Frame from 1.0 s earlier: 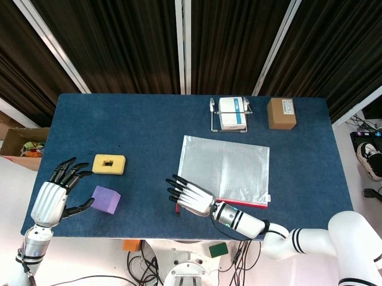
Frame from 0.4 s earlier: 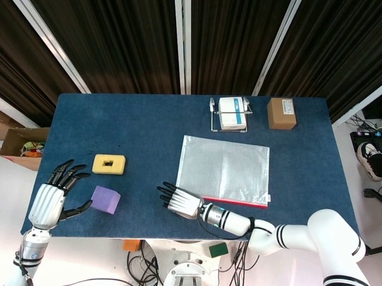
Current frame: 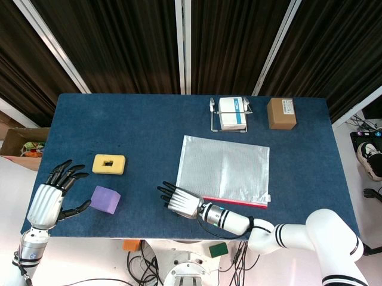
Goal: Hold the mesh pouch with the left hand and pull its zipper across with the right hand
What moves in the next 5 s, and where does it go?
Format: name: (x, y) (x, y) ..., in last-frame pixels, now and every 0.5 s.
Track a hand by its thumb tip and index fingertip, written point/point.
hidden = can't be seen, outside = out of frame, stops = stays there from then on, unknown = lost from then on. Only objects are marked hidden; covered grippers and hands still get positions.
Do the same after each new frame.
mesh pouch with red zipper: (224, 171) (224, 171) (224, 171) (224, 171) (222, 173) (218, 177) (215, 177) (214, 177) (213, 177) (209, 178) (204, 175)
left robot hand: (91, 201)/(89, 174) (90, 201)/(88, 174) (90, 201)/(88, 174) (90, 202)/(88, 175) (103, 202)/(103, 175) (138, 200)/(145, 175) (156, 205)/(168, 176) (164, 203)/(180, 174) (166, 203)/(182, 173) (167, 200)/(179, 175) (162, 192)/(167, 178)
right robot hand: (170, 207)/(164, 204) (170, 207)/(165, 204) (170, 207)/(164, 204) (169, 207)/(164, 204) (168, 209)/(163, 206) (164, 209)/(159, 206) (159, 204)/(154, 201) (156, 202)/(151, 198) (156, 201)/(150, 197) (162, 200)/(157, 196) (170, 199)/(167, 194)

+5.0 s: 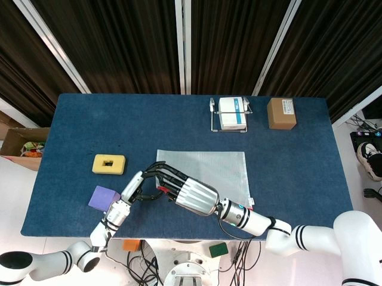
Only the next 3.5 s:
mesh pouch with red zipper: (204, 175) (198, 172) (193, 171) (188, 169) (186, 169) (186, 173) (183, 177) (182, 178)
left robot hand: (162, 192)/(167, 178) (152, 185)/(154, 178) (147, 178)/(147, 171) (142, 174)/(140, 168) (139, 171)/(138, 166) (141, 173)/(143, 162) (125, 177)/(125, 153) (75, 181)/(74, 156)
right robot hand: (170, 199)/(167, 194) (171, 197)/(167, 192) (182, 193)/(179, 188) (211, 195)/(208, 190) (236, 200)/(233, 194) (237, 207)/(233, 195) (239, 211)/(220, 184) (284, 190)/(276, 155)

